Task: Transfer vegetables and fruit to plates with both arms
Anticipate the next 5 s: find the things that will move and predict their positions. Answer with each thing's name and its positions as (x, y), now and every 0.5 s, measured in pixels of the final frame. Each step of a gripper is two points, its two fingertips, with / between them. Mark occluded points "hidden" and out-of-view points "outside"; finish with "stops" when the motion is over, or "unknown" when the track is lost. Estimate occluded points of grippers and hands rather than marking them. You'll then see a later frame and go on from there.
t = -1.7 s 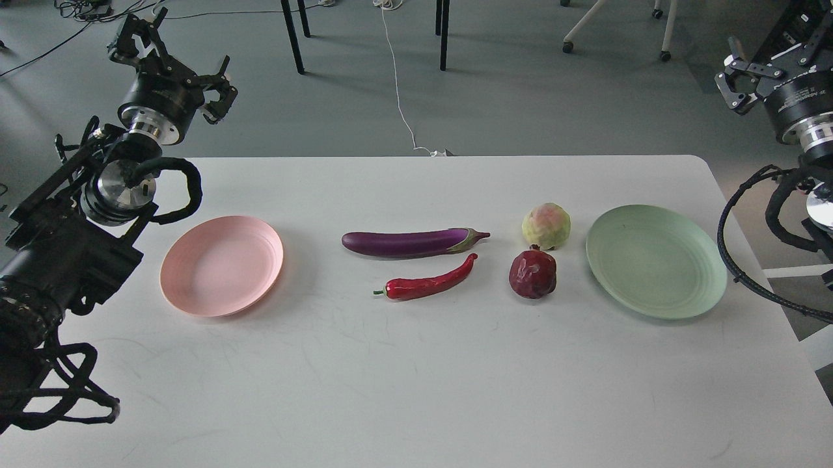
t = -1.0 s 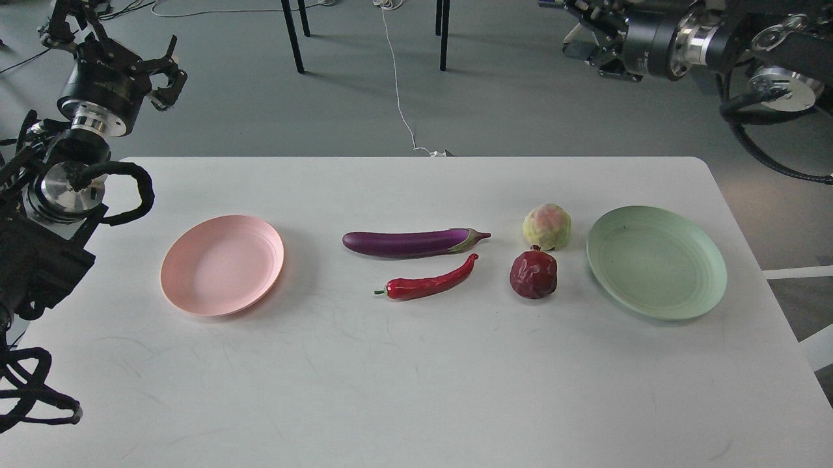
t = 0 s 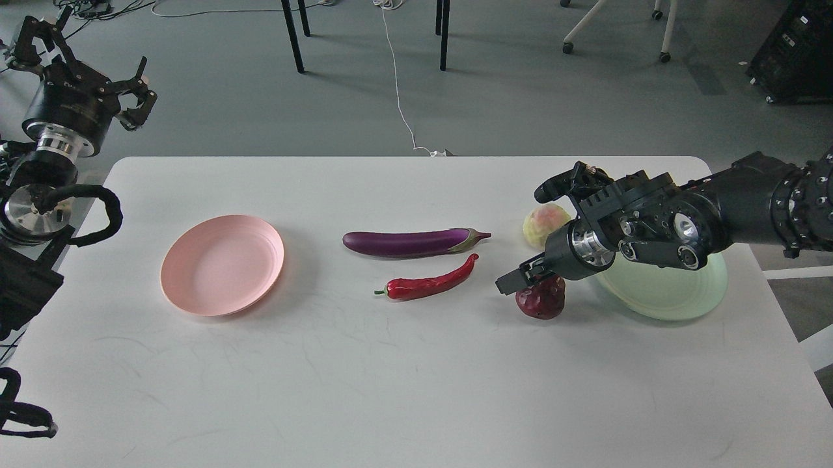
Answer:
dark red pomegranate: (540, 295) (548, 268) (578, 236) (671, 250) (681, 272) (665, 277) stops
yellow-pink peach: (547, 226) (547, 226) (547, 226) (547, 226) (547, 226) (547, 226) (546, 226) (539, 227) (547, 200) (637, 216) (672, 233)
robot's left gripper: (72, 11)/(142, 55) (54, 9)/(127, 53) (51, 11)/(124, 54) (50, 8)/(124, 51) (38, 6)/(113, 49) (38, 7)/(112, 50) (24, 9)/(100, 53) (25, 9)/(101, 52) (24, 8)/(100, 52) (1, 7)/(80, 50) (3, 3)/(82, 47)
robot's right gripper: (500, 287)/(538, 269) (526, 304)/(550, 286) (539, 231)/(563, 218) (672, 267)/(709, 253) (658, 265)/(704, 250) (559, 217)/(600, 201) (535, 227)/(574, 207) (523, 237)/(560, 216) (529, 224)/(552, 211) (640, 214)/(670, 207) (655, 251)/(701, 241)

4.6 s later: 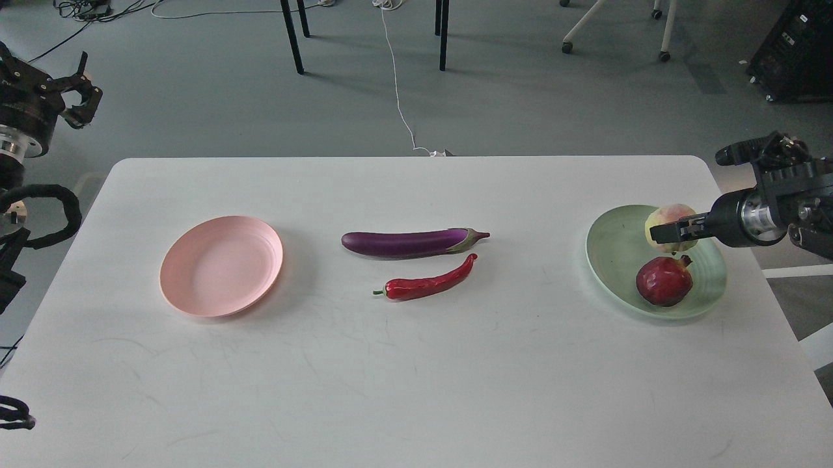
yellow-pink peach: (672, 227) (673, 235) (674, 243) stops
red chili pepper: (428, 282) (428, 282) (428, 282) (428, 282) (428, 282) (428, 282) (428, 282) (427, 284) (357, 260) (258, 227) (218, 263)
robot's left gripper: (3, 7)/(81, 50) (3, 3)/(82, 47) outside/(118, 37) (228, 2)/(243, 63) (402, 148)/(369, 160) (454, 268)/(426, 230) (410, 292)/(393, 264) (424, 306)/(415, 290) (404, 268)/(398, 260) (256, 249)/(246, 241) (218, 271)/(185, 252)
robot's right gripper: (656, 235)/(692, 227) (655, 247)/(702, 238) (627, 110)/(672, 115) outside/(691, 7) outside/(726, 22) outside/(763, 112) outside/(766, 133) outside/(763, 138) outside/(763, 137) (819, 112)/(745, 135) (822, 111)/(748, 134)

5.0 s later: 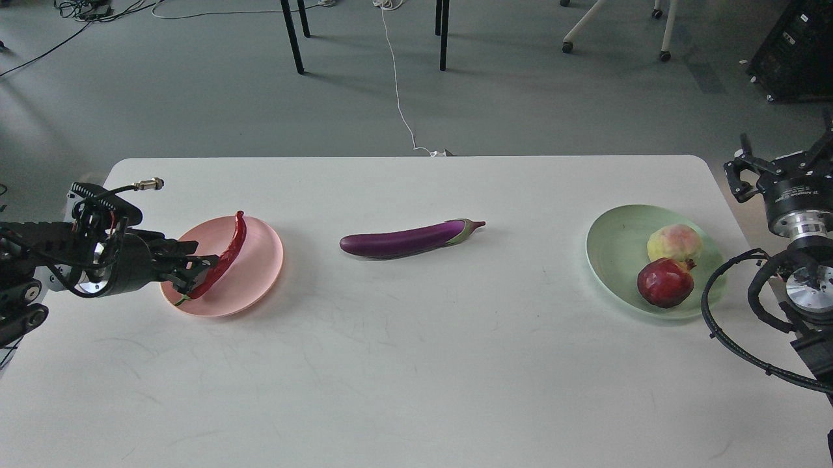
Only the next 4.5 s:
purple eggplant: (410, 239) (410, 239) (410, 239) (411, 239) (412, 239) (361, 229) (263, 241) (249, 254) (249, 266) (249, 266)
robot's left gripper: (218, 272)/(185, 252) (372, 205)/(345, 179) (413, 252)/(392, 223) (399, 258)/(381, 233) (393, 260)/(387, 252) (296, 221)/(288, 211) (214, 276)/(188, 252) (233, 258)/(197, 229) (254, 61)/(239, 100) (194, 22)/(236, 78)
robot's right gripper: (822, 111)/(748, 134) (823, 112)/(749, 135) outside/(767, 150) outside/(778, 151) outside/(778, 152) outside/(784, 150) outside/(783, 149) outside/(787, 150) outside/(805, 129) outside/(784, 129)

